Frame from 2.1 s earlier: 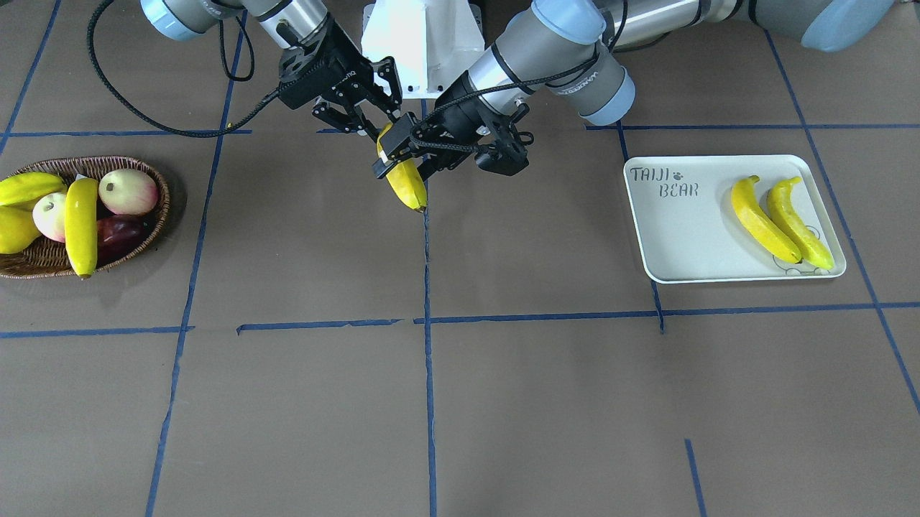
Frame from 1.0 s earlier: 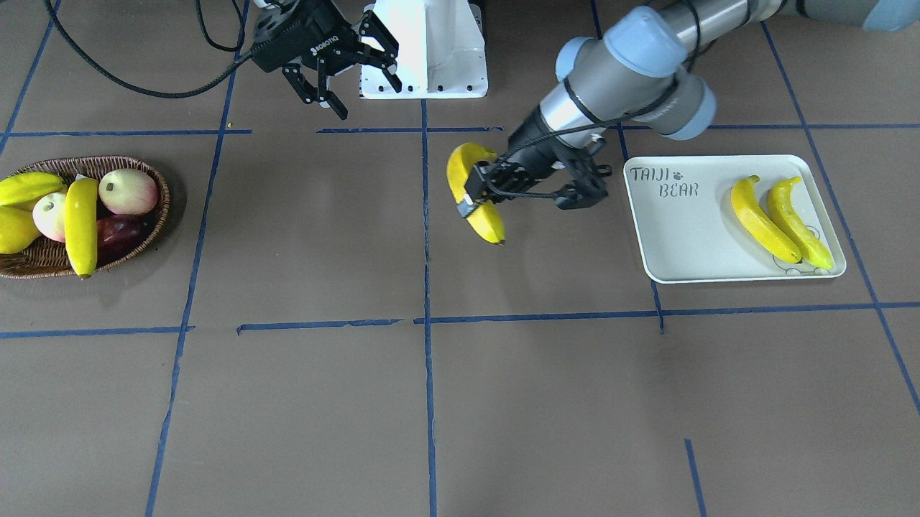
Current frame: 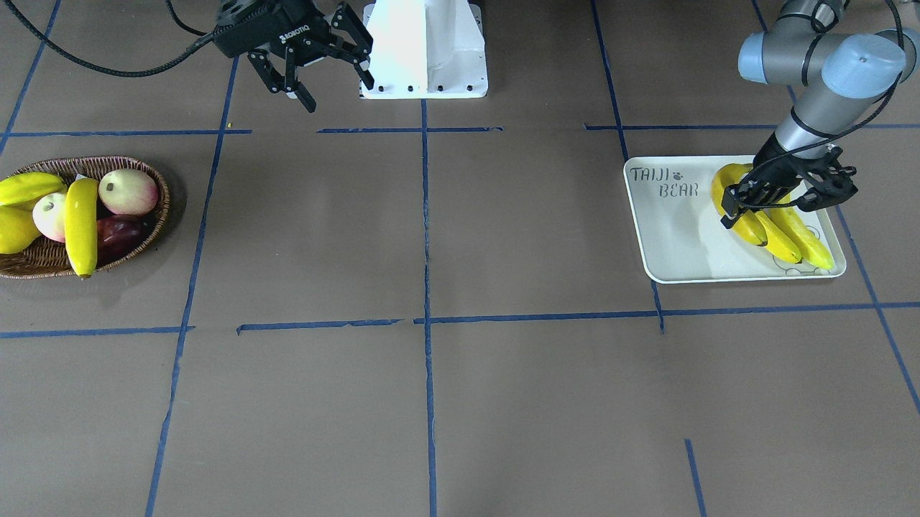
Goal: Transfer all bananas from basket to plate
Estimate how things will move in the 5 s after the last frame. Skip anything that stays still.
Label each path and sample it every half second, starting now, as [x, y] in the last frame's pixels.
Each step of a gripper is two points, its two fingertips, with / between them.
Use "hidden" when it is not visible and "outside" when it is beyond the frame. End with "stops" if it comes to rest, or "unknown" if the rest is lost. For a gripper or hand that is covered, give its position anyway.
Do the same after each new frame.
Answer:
yellow banana: [80, 225] [80, 225] [80, 225] [80, 225] [80, 225] [80, 225] [80, 225] [80, 225] [83, 223] [95, 211] [107, 199]
robot's left gripper: [736, 223]/[723, 226] [739, 225]/[726, 229] [741, 224]/[724, 229] [744, 208]/[705, 218] [689, 184]/[646, 194] [611, 171]/[566, 181] [595, 177]/[551, 187] [592, 180]/[547, 189] [591, 181]/[546, 191] [588, 181]/[544, 191] [579, 180]/[534, 189]
robot's right gripper: [372, 87]/[319, 109] [370, 89]/[316, 110] [367, 90]/[314, 111] [336, 101]/[282, 120] [200, 129]/[142, 147] [125, 160]/[65, 173] [106, 186]/[47, 193] [105, 196]/[46, 202] [94, 203]/[65, 206] [76, 188]/[51, 192] [51, 154]/[28, 163]

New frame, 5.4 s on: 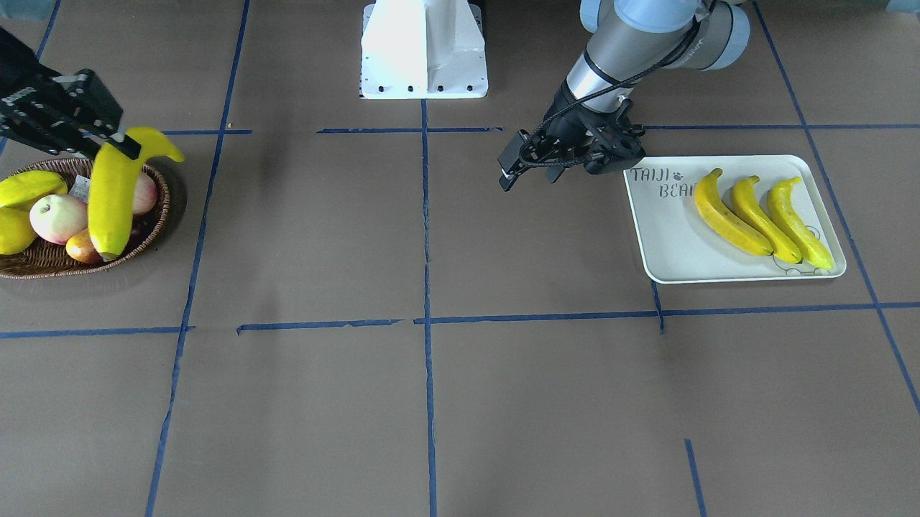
yellow banana: [118, 188] [250, 151] [382, 115] [417, 103] [419, 102] [419, 102] [420, 103] [425, 109] [500, 134] [575, 160] [649, 186]
robot's left gripper: [533, 184]/[493, 189] [500, 182]/[466, 180] [481, 170]/[450, 165] [457, 150]/[424, 140] [443, 129]/[407, 108] [431, 123]/[395, 101] [413, 122]/[397, 111] [416, 129]/[402, 120] [450, 177]/[434, 174] [575, 220]/[559, 223] [656, 208]/[641, 214]
robot's right gripper: [182, 153]/[159, 162] [344, 113]/[322, 123] [416, 82]/[396, 94] [432, 74]/[412, 87] [432, 73]/[413, 85] [432, 72]/[413, 84] [432, 72]/[413, 85] [440, 51]/[397, 81] [425, 27]/[378, 60] [371, 32]/[317, 57] [274, 81]/[212, 97]

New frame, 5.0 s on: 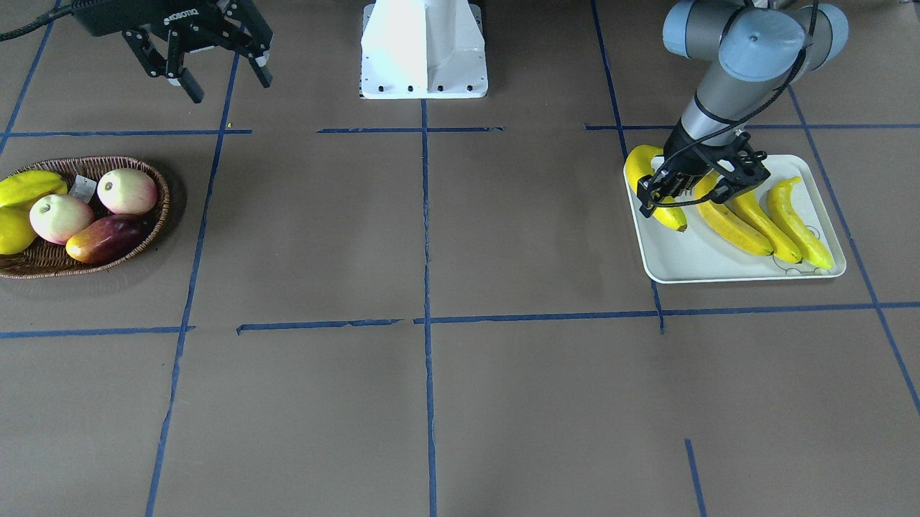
yellow banana: [651, 187] [668, 200] [678, 216] [681, 225] stops
robot's left gripper: [657, 208]/[642, 214] [680, 224]/[666, 232] [697, 225]/[669, 238] [755, 204]/[706, 216] [897, 188]/[837, 188] outside outside stops
robot's right gripper: [272, 83]/[210, 98] [248, 107]/[185, 119] [234, 113]/[169, 125] [112, 157]/[40, 171] outside outside outside outside outside outside outside

